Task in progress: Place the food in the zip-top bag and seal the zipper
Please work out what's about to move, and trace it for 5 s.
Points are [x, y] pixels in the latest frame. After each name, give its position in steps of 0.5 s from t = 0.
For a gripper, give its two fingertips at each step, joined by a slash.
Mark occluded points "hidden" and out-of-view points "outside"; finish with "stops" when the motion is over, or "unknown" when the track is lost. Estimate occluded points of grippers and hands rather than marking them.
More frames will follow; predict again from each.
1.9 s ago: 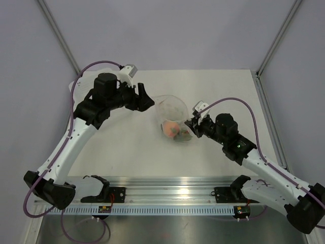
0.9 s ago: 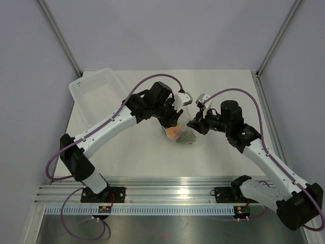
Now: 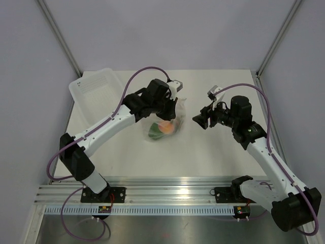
clear zip-top bag with food: [165, 120] [165, 123] [166, 125] [167, 125] [167, 124] stops
robot's left gripper: [175, 117]/[175, 117] [176, 117]/[176, 117] [177, 120]/[177, 120] [177, 120]/[177, 120] [167, 109]/[176, 119] [182, 101]/[187, 111] [185, 108]/[187, 115] [186, 109]/[188, 117] [188, 101]/[192, 113] [190, 102]/[193, 112] [187, 106]/[189, 113]
robot's right gripper: [193, 118]/[200, 111] [186, 114]/[191, 106] [182, 112]/[185, 104] [180, 109]/[180, 109] [182, 111]/[182, 111] [184, 113]/[184, 113] stops

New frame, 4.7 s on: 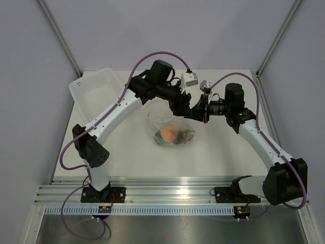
clear zip-top bag with food: [170, 124] [169, 124] [168, 123] [166, 123] [164, 122] [162, 122] [160, 122] [160, 122] [161, 121] [169, 121] [179, 121]
robot's left gripper: [190, 105]/[192, 115] [188, 109]/[189, 113] [187, 112]/[187, 112] [184, 110]/[184, 110] [184, 110]/[184, 110] [181, 112]/[181, 112] [180, 112]/[180, 112] [180, 112]/[180, 112] [180, 111]/[180, 112] [180, 109]/[180, 109] [170, 107]/[170, 107]
robot's right gripper: [184, 116]/[184, 116] [184, 115]/[184, 115] [185, 116]/[185, 115] [184, 116]/[185, 113] [183, 112]/[183, 112] [191, 103]/[191, 103] [186, 114]/[189, 108] [178, 120]/[180, 115] [179, 114]/[179, 114] [186, 109]/[186, 109] [200, 105]/[200, 105]

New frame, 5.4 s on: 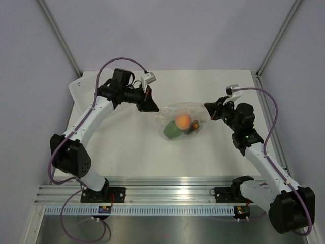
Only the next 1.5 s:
clear zip-top bag with food: [182, 119] [185, 120] [190, 102] [198, 97]
robot's left gripper: [159, 109]/[159, 109] [155, 112]/[155, 112] [163, 88]/[163, 88] [155, 73]/[165, 79]
robot's right gripper: [206, 103]/[206, 103] [210, 103]/[210, 103] [218, 87]/[218, 87] [226, 92]/[244, 96]

